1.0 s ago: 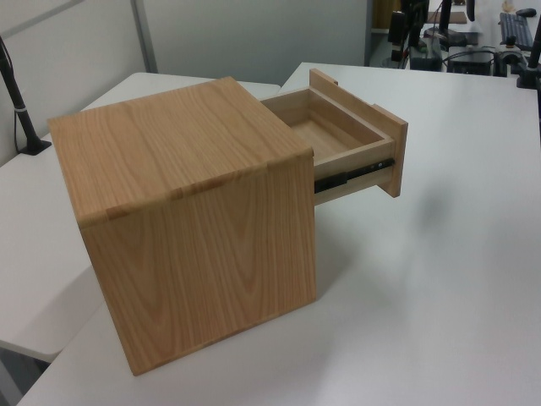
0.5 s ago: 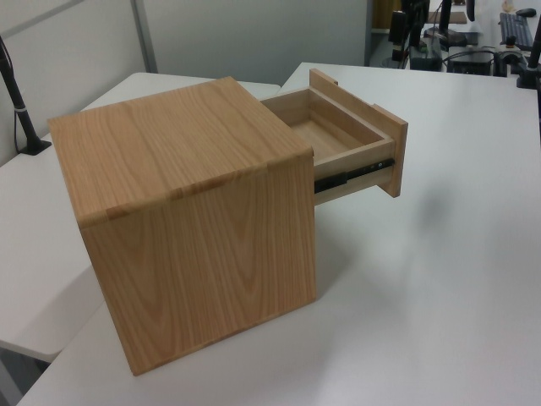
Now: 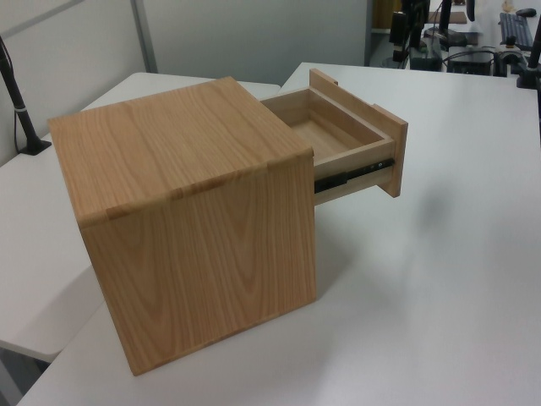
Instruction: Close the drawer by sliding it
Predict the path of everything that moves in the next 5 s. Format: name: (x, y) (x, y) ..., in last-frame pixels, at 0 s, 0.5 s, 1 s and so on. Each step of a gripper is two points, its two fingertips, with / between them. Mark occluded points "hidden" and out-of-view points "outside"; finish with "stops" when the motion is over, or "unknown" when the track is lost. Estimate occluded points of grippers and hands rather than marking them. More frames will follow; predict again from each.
wooden drawer: (328, 139) (328, 139) (328, 139) (325, 139) (309, 143) (267, 156) hidden hidden hidden hidden hidden
gripper: (414, 48)/(399, 62) (414, 59)/(419, 73) (405, 88)/(411, 94) (402, 115)/(402, 115) (363, 142)/(363, 142) (319, 155)/(319, 155) (292, 163)/(292, 163) (291, 152)/(291, 152) (365, 96)/(365, 97) (412, 48)/(403, 58) (422, 39)/(406, 52)

